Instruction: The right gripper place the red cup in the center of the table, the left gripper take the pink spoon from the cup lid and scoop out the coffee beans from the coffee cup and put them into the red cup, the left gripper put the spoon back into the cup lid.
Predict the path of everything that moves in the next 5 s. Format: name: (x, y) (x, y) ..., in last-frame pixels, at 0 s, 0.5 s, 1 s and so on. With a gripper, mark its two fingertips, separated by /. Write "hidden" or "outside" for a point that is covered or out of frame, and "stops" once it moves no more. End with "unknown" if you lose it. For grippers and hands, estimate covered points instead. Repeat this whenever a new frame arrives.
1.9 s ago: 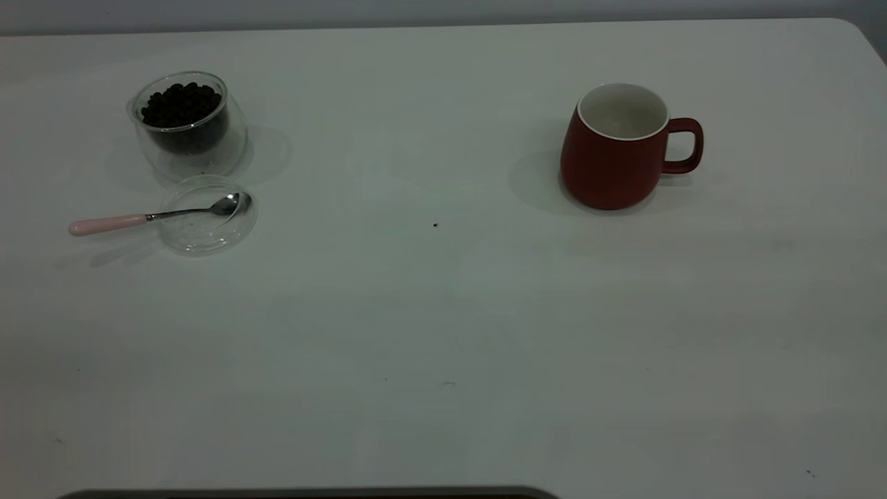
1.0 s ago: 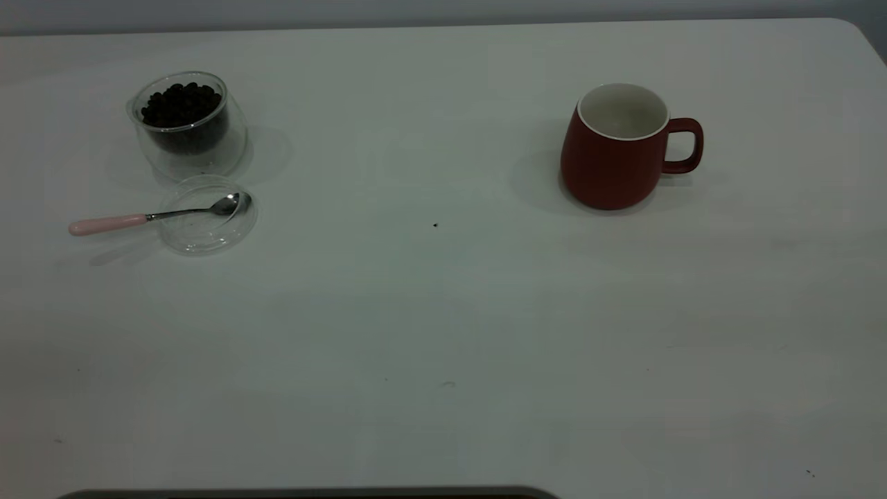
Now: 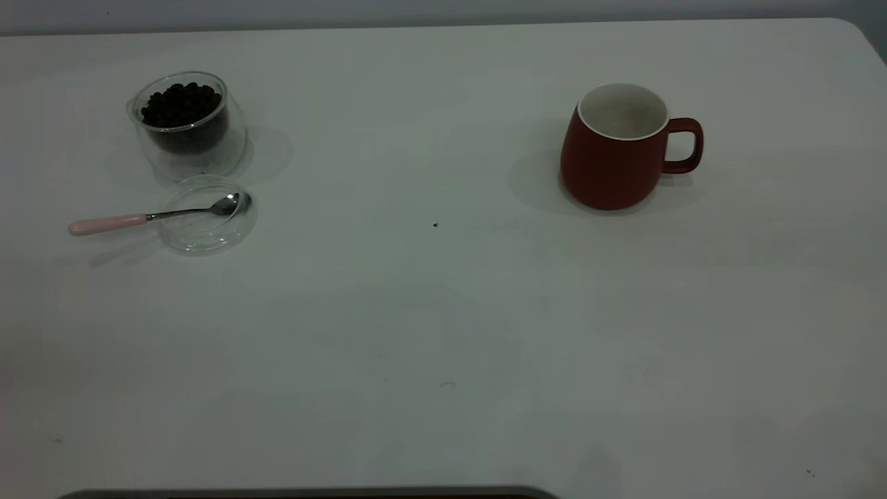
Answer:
red cup: (622, 146) (622, 146) (622, 146) (612, 144) (559, 143) (495, 143) (456, 142) (437, 141) stops
robot's right gripper: outside outside (772, 92)/(796, 57) (698, 153)/(706, 114) (598, 155)/(608, 115) (484, 140)/(495, 97) (486, 95)/(501, 55) outside outside outside outside

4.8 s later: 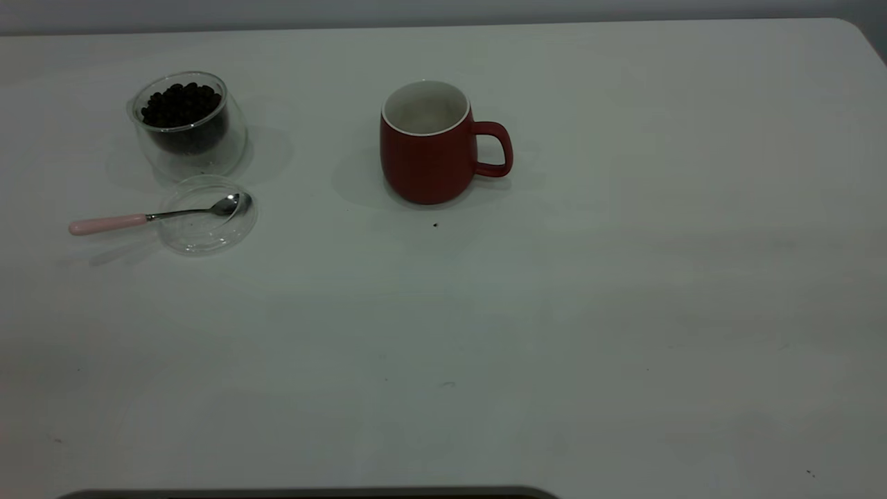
robot's left gripper: outside outside outside outside outside outside (26, 219)/(43, 197) (27, 226)/(54, 192) (54, 247)/(76, 209) (104, 241)/(127, 207) (103, 240)/(122, 215)

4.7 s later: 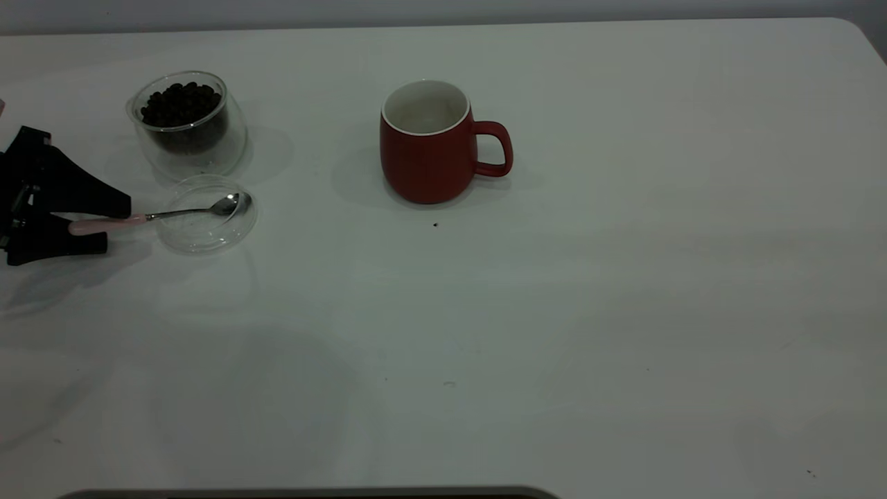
pink-handled spoon: (161, 215) (154, 210) (148, 207) (139, 189) (69, 42) (71, 79) (94, 122) (103, 125) (107, 121) (109, 115) (84, 114)
clear glass lid: (205, 215) (212, 216) (219, 217) (226, 220) stops
glass cup of coffee beans: (187, 126) (187, 126) (187, 126) (187, 126) (187, 126) (187, 126) (180, 130) (173, 134) stops
single coffee bean: hidden hidden hidden hidden hidden hidden hidden hidden (193, 96) (199, 93) (253, 121)
robot's left gripper: (102, 243)/(126, 209) (107, 235)/(118, 220) (100, 230)/(104, 221) (81, 216)/(82, 206) outside (17, 104)/(20, 97) (42, 143)/(45, 136) (50, 151)/(53, 143) (55, 149)/(57, 140) (57, 134)/(58, 124) (35, 136)/(35, 126)

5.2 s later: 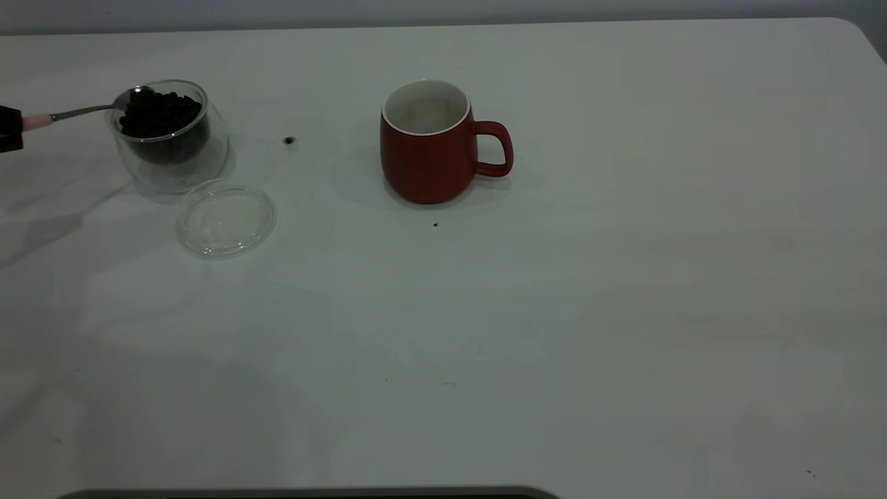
pink-handled spoon: (65, 114) (142, 106) (220, 97) (280, 95) (328, 96) (351, 95) hidden (136, 10) (92, 118) (133, 197) (152, 210)
single coffee bean: (288, 140) (303, 142) (317, 143) stops
robot's left gripper: (11, 137)/(11, 126) (21, 142)/(20, 131) (174, 129)/(175, 118) (250, 110)/(251, 99) (289, 112)/(291, 103) (317, 113)/(321, 109) (309, 91)/(312, 87) (75, 16)/(76, 5) (6, 128)/(9, 119) (74, 213)/(77, 204) (128, 234)/(131, 225)

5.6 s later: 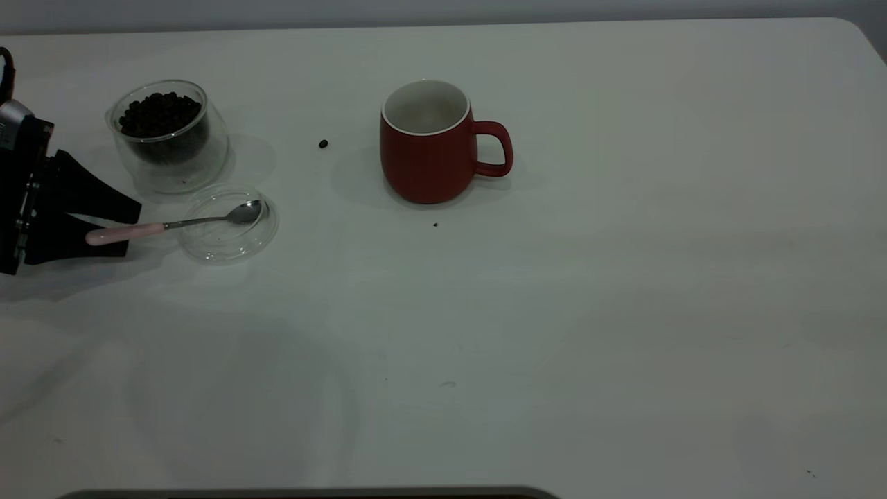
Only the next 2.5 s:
robot's left gripper: (123, 248)/(135, 217) (65, 214)/(80, 179) outside outside outside outside

